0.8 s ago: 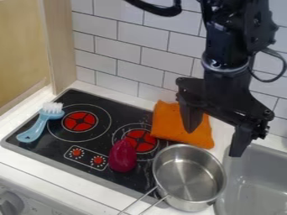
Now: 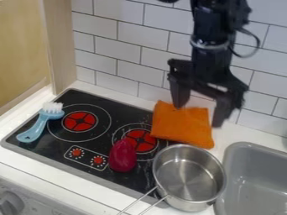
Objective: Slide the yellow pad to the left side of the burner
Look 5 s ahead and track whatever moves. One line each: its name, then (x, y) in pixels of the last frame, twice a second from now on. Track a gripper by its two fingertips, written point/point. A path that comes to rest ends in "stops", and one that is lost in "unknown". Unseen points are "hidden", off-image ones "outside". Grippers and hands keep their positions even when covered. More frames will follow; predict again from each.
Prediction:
orange cloth: (182, 124) (182, 124) (182, 124) (182, 124) (181, 125) (177, 127) (158, 124) (137, 120) (115, 115) (102, 113) (94, 113)
black robot gripper: (178, 108)/(216, 127) (172, 111)/(206, 128) (165, 114)/(196, 129) (158, 118)/(186, 131) (151, 123)/(178, 136) (145, 128)/(171, 143) (127, 126)/(153, 140) (105, 123)/(131, 134) (83, 120)/(109, 128) (68, 113)/(96, 120) (58, 102)/(88, 109)

